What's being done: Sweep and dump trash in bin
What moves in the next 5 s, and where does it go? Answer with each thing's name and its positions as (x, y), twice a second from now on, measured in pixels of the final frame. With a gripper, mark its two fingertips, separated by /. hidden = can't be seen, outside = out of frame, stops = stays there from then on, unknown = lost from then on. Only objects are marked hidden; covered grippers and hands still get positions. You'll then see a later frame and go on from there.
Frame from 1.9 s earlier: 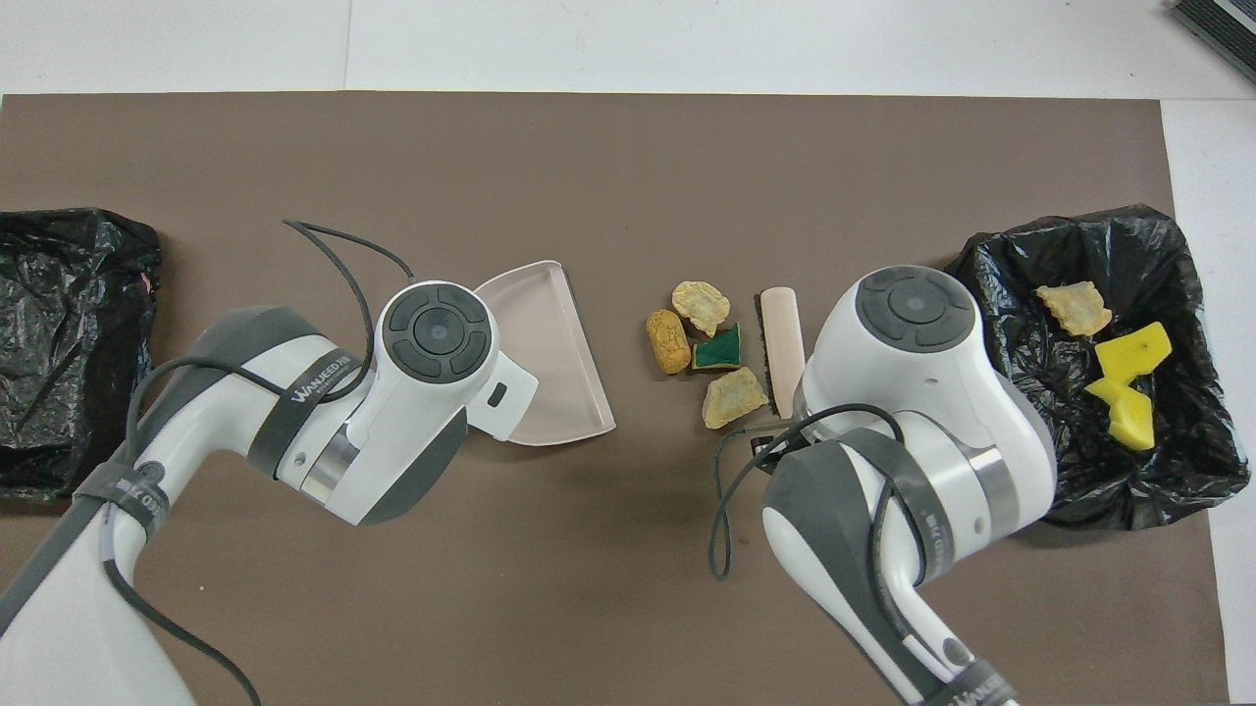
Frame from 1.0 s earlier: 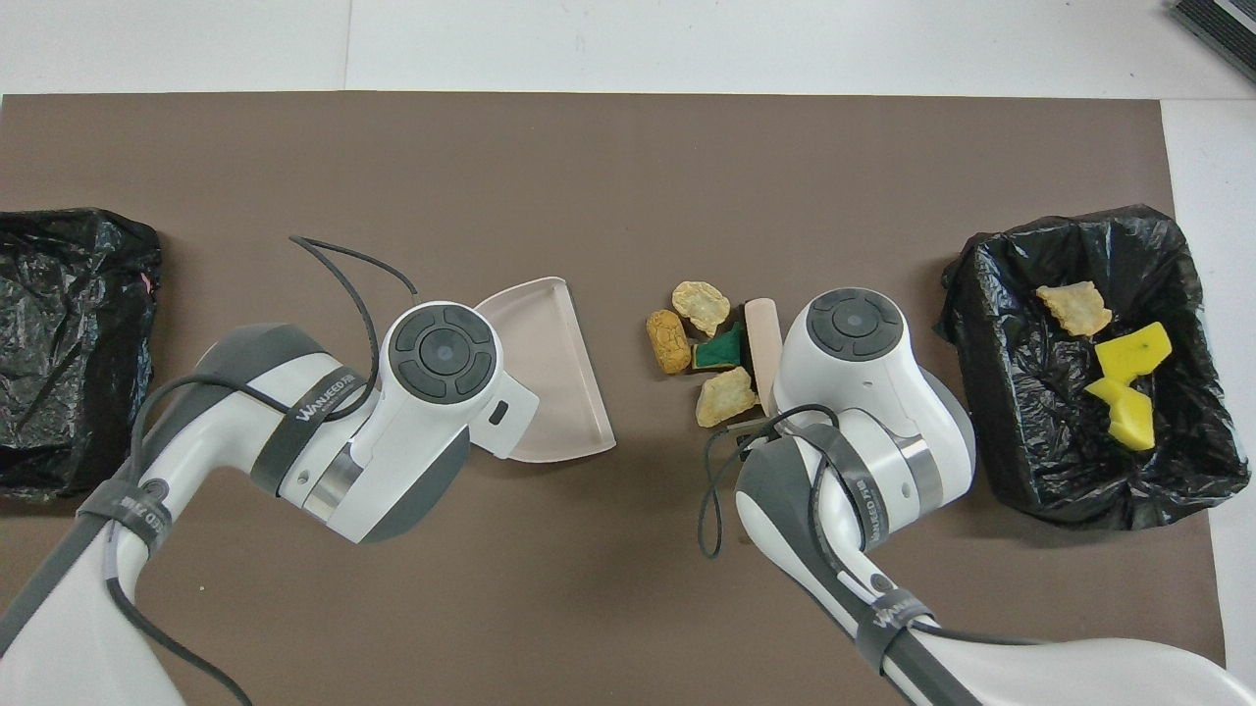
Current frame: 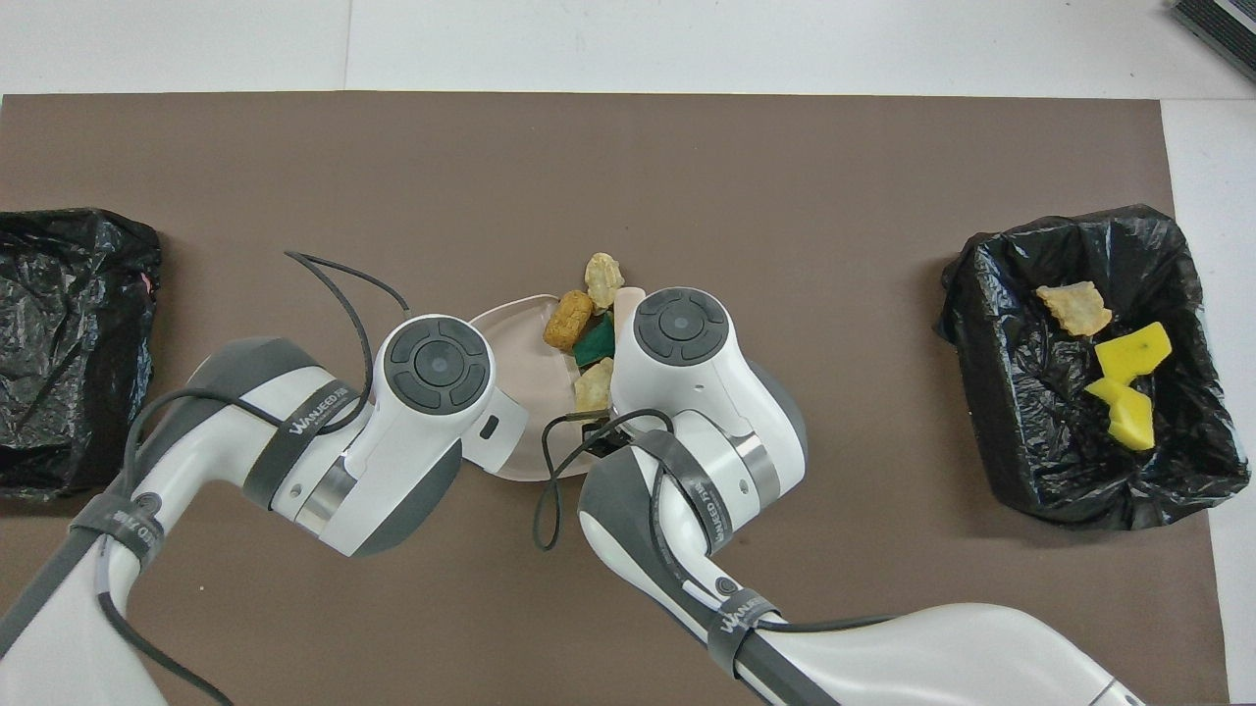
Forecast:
beige dustpan: (520, 392) (514, 394) (509, 393) (504, 390) (499, 386) (492, 380) (490, 380) (486, 377) (484, 377) (451, 368) (350, 344)
beige hand brush: (634, 394) hidden hidden hidden (682, 305) (626, 335) hidden hidden hidden hidden (575, 559)
oblong brown nugget: (569, 320) (548, 317) (541, 314) (535, 309) (528, 304) (510, 309) (473, 337) (476, 335) (486, 332) (461, 322) (359, 294)
pale rounded food scrap: (603, 278) (597, 273) (602, 273) (599, 275) (593, 280) (555, 306) (513, 360) (518, 365) (518, 366) (494, 359) (395, 333)
green and yellow sponge piece: (595, 343) (553, 358) (544, 355) (537, 349) (531, 343) (519, 346) (484, 377) (481, 378) (481, 378) (448, 372) (338, 354)
tan wedge-shaped food scrap: (597, 386) (525, 410) (519, 408) (515, 404) (513, 400) (508, 399) (506, 416) (504, 420) (503, 420) (463, 413) (363, 391)
robot's left gripper: (429, 428)/(423, 403) (420, 428)/(414, 404) (414, 429)/(407, 405) (412, 431)/(402, 408) (412, 431)/(402, 408) (407, 429)/(396, 406) (404, 427)/(395, 404) (405, 415)/(398, 391) (411, 407)/(406, 382) (371, 390)/(369, 365) (275, 363)/(274, 337)
robot's right gripper: (649, 453)/(629, 455) (615, 451)/(595, 450) (666, 434)/(645, 441) (739, 387)/(721, 396) (719, 347)/(702, 357) (664, 385)/(649, 397) (646, 444)/(631, 457) (681, 463)/(664, 475) (673, 525)/(650, 529) (613, 599)/(591, 602) (613, 622)/(588, 625)

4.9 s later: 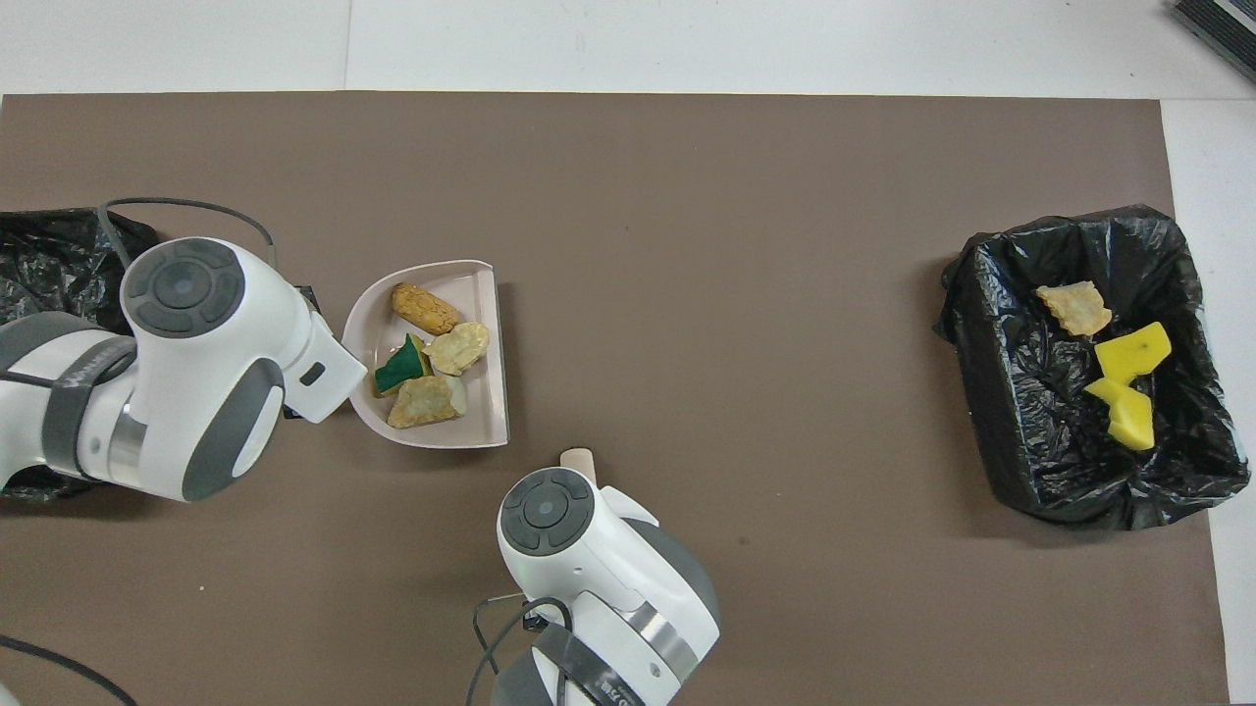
beige dustpan: (414, 357) (177, 310) (5, 324) hidden hidden hidden (2, 294) (110, 299) (363, 298) (533, 305) (598, 310)
oblong brown nugget: (424, 308) (187, 257) hidden hidden hidden (54, 270) (57, 280) hidden hidden (57, 280) (57, 280)
pale rounded food scrap: (457, 347) (228, 296) (3, 306) (9, 332) (10, 365) hidden hidden hidden hidden hidden hidden
green and yellow sponge piece: (402, 365) (165, 326) hidden hidden hidden hidden hidden hidden hidden hidden hidden
tan wedge-shaped food scrap: (422, 402) (205, 361) hidden hidden hidden (3, 447) stops
robot's left gripper: (318, 374)/(317, 348) (72, 351)/(65, 322) outside outside outside outside outside outside (279, 359)/(260, 336) (497, 385)/(472, 373) (587, 380)/(561, 374)
robot's right gripper: (610, 623)/(589, 626) (631, 607)/(563, 617) (690, 503)/(602, 520) (817, 400)/(723, 426) (1026, 300)/(927, 334) (1114, 286)/(1008, 311) (1164, 290)/(1056, 303) (1209, 330)/(1101, 334) (1191, 364)/(1085, 364) stops

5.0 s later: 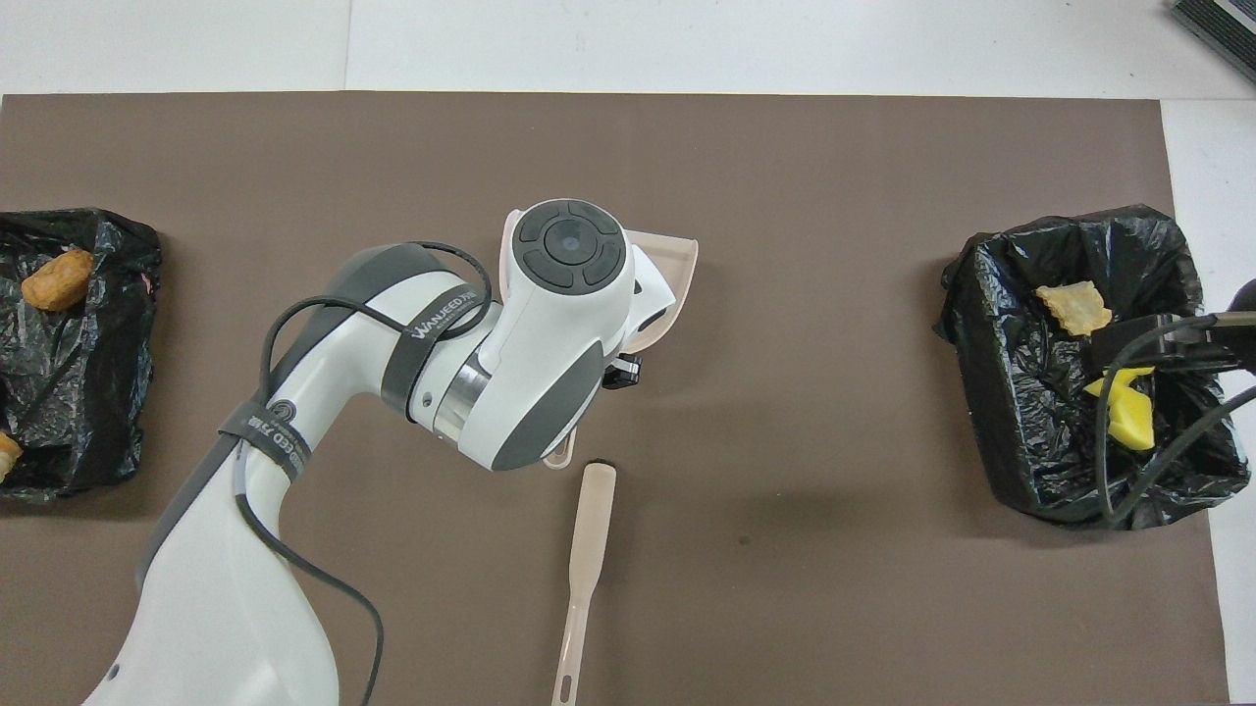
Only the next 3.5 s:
robot's left gripper: (588, 380)/(561, 374) (607, 377)/(582, 373) (615, 371)/(575, 365) (540, 346)/(457, 343) (360, 382)/(264, 371) (203, 414)/(86, 402) (125, 377)/outside (110, 367)/outside

